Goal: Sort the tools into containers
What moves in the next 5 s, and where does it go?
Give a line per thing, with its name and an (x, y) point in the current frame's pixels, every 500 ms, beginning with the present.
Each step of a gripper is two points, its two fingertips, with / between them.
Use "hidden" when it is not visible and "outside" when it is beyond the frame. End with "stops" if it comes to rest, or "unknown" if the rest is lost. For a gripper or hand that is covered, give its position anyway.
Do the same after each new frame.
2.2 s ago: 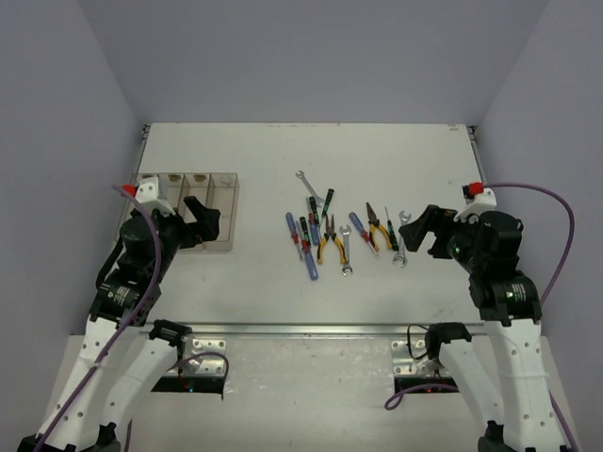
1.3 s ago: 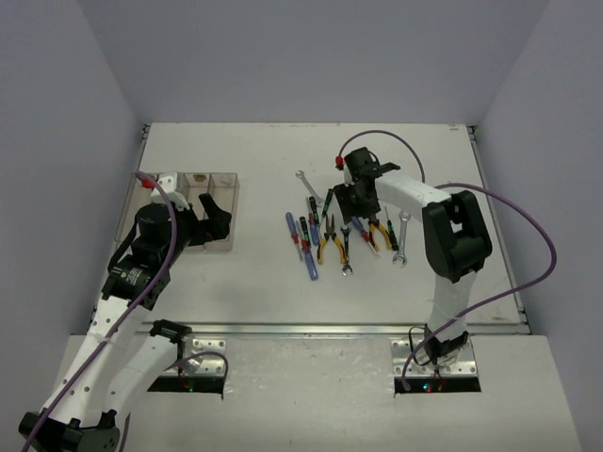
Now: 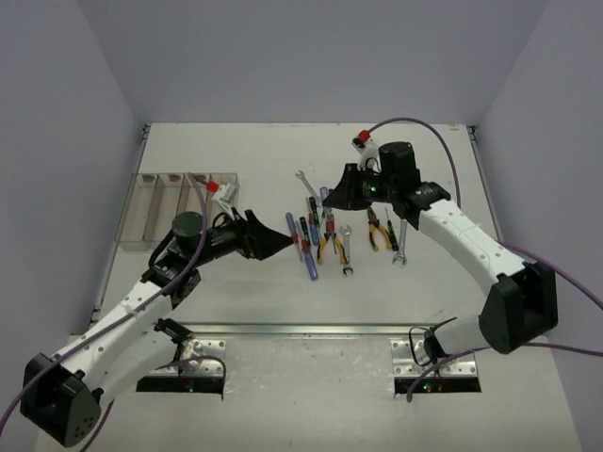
blue and red screwdriver: (329, 218) (308, 215) (282, 188) hidden (158, 169) hidden hidden hidden hidden hidden hidden
robot's left gripper: (277, 234)/(292, 241) (319, 227)/(324, 233) (303, 204)/(306, 206) (164, 187)/(168, 187) (141, 184)/(145, 185) (132, 198)/(138, 200) (118, 166)/(150, 168) (136, 176)/(174, 159) (177, 228)/(210, 219) (180, 222)/(213, 215) (184, 222)/(216, 216)
robot's right gripper: (325, 202)/(327, 202) (310, 209)/(311, 208) (316, 203)/(327, 199) (372, 214)/(399, 215) (368, 229)/(395, 229) (369, 230)/(397, 230) (368, 229)/(396, 229) (351, 234)/(379, 236) (321, 224)/(347, 224) (307, 225)/(318, 223) (309, 233)/(317, 231)

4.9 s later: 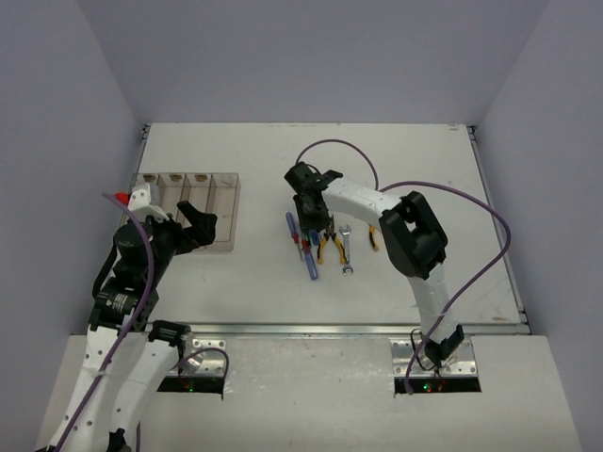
blue and red screwdriver: (312, 223) (312, 223) (311, 223) (293, 217) (265, 229) (237, 225) (212, 169) hidden hidden hidden hidden
robot's left gripper: (183, 222)/(216, 216) (185, 222)/(217, 217) (185, 222)/(217, 217) (218, 220)/(244, 219) (247, 212)/(258, 220) (253, 212)/(253, 212) (214, 147)/(214, 147) (124, 160)/(125, 160) (128, 172)/(129, 172) (118, 177)/(139, 180) (114, 123)/(148, 107)
robot's right gripper: (308, 232)/(316, 230) (311, 233)/(315, 233) (312, 235)/(316, 234) (307, 236)/(310, 235) (271, 245)/(272, 243) (250, 257)/(251, 255) (312, 238)/(340, 224) (337, 256)/(366, 244) (332, 259)/(360, 246) (328, 260)/(355, 247) (311, 255)/(339, 244)

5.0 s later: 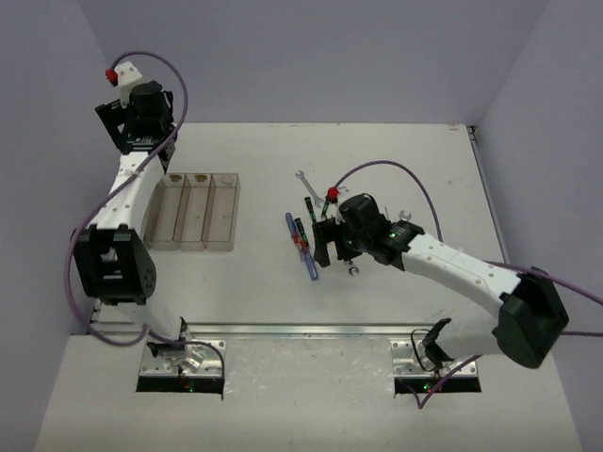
large blue and red screwdriver: (306, 251) (305, 258) (310, 266) (311, 260) (285, 254) (266, 242) (242, 188) (159, 171) hidden hidden hidden
robot's left gripper: (111, 128)/(144, 113) (165, 202)/(196, 189) (181, 220)/(213, 215) (187, 221)/(218, 218) (250, 233)/(259, 236) (272, 238)/(273, 241) (257, 184)/(258, 184) (144, 155)/(146, 154) (126, 178)/(127, 178) (134, 182)/(139, 182) (115, 140)/(149, 133)
robot's right gripper: (315, 257)/(343, 246) (295, 261)/(309, 255) (305, 273)/(313, 269) (314, 275)/(317, 273) (284, 263)/(286, 261) (274, 273)/(275, 270) (292, 263)/(314, 244) (340, 263)/(371, 252) (337, 271)/(366, 259) stops

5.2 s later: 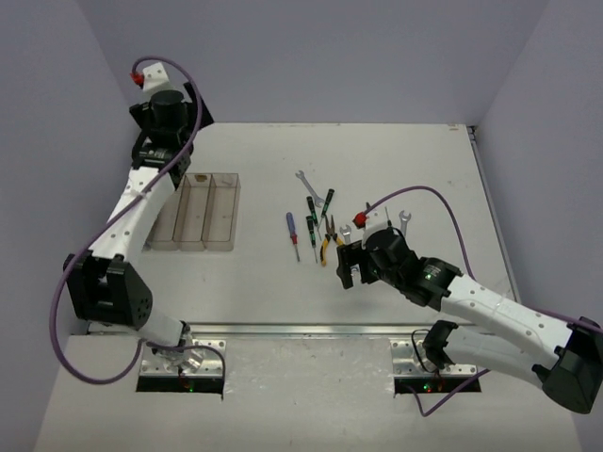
blue and red screwdriver: (294, 235) (294, 235) (294, 235) (293, 235) hidden (145, 171) (147, 182) hidden hidden hidden hidden
robot's left gripper: (163, 121)/(198, 109) (270, 208)/(300, 201) (280, 229)/(300, 224) (289, 222)/(292, 222) (167, 138)/(171, 138) (141, 166)/(144, 168) (145, 186)/(147, 188) (127, 175)/(149, 184) (113, 128)/(146, 109) (159, 205)/(190, 189) (187, 223)/(218, 215)
robot's right gripper: (338, 270)/(368, 259) (349, 262)/(381, 253) (351, 264)/(383, 254) (352, 265)/(383, 255) (352, 265)/(384, 255) (350, 266)/(381, 256) (349, 268)/(380, 258) (350, 270)/(381, 259) (353, 269)/(384, 259) (357, 255)/(389, 250) (395, 229)/(410, 230)

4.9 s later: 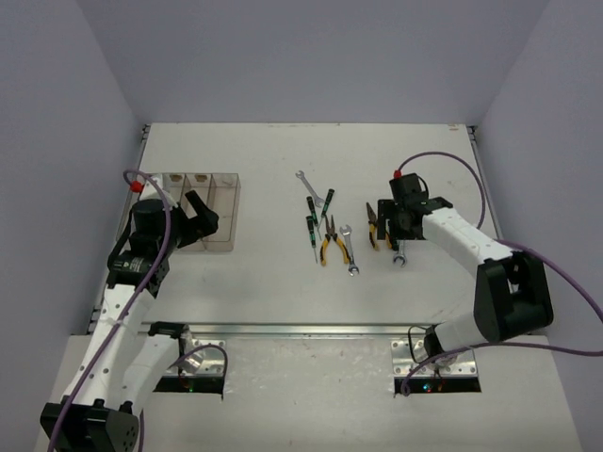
small black and green screwdriver: (391, 230) (391, 230) (392, 231) (379, 236) (327, 250) (328, 250) (328, 250) hidden hidden hidden (177, 214)
robot's left gripper: (184, 226)/(215, 216) (193, 221)/(224, 215) (197, 221)/(228, 217) (224, 220)/(248, 221) (318, 236)/(330, 250) (332, 239)/(335, 243) (328, 224)/(329, 225) (191, 136)/(192, 135) (152, 166)/(153, 166) (158, 200)/(173, 200) (162, 158)/(201, 152)
robot's right gripper: (384, 236)/(411, 237) (393, 228)/(403, 228) (390, 236)/(394, 236) (392, 235)/(394, 235) (326, 258)/(326, 257) (327, 257)/(327, 256) (324, 262)/(332, 247) (356, 246)/(386, 242) (361, 258)/(391, 254) (362, 258)/(392, 254) (367, 257)/(398, 255)

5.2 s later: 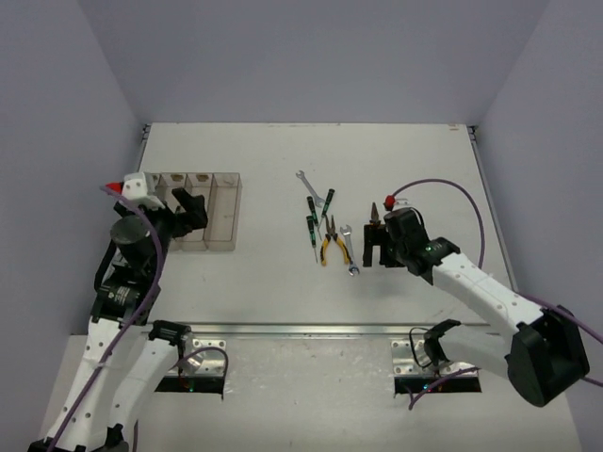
small black and green screwdriver: (325, 208) (326, 208) (329, 209) (335, 204) (335, 210) (328, 227) (312, 220) (294, 192) hidden hidden hidden
robot's left gripper: (167, 201)/(203, 196) (184, 219)/(219, 218) (188, 219)/(223, 219) (190, 219)/(224, 219) (255, 216)/(274, 224) (323, 231)/(330, 245) (331, 224)/(331, 224) (254, 156)/(256, 156) (168, 168)/(171, 168) (165, 191)/(167, 192) (143, 175)/(177, 175)
robot's right gripper: (364, 257)/(395, 256) (326, 204)/(351, 209) (329, 196)/(337, 197) (338, 196)/(340, 197) (323, 183)/(325, 184) (316, 205)/(317, 205) (314, 212)/(315, 211) (360, 197)/(385, 201) (368, 224)/(396, 225) (368, 227)/(395, 229) (364, 228)/(390, 229)

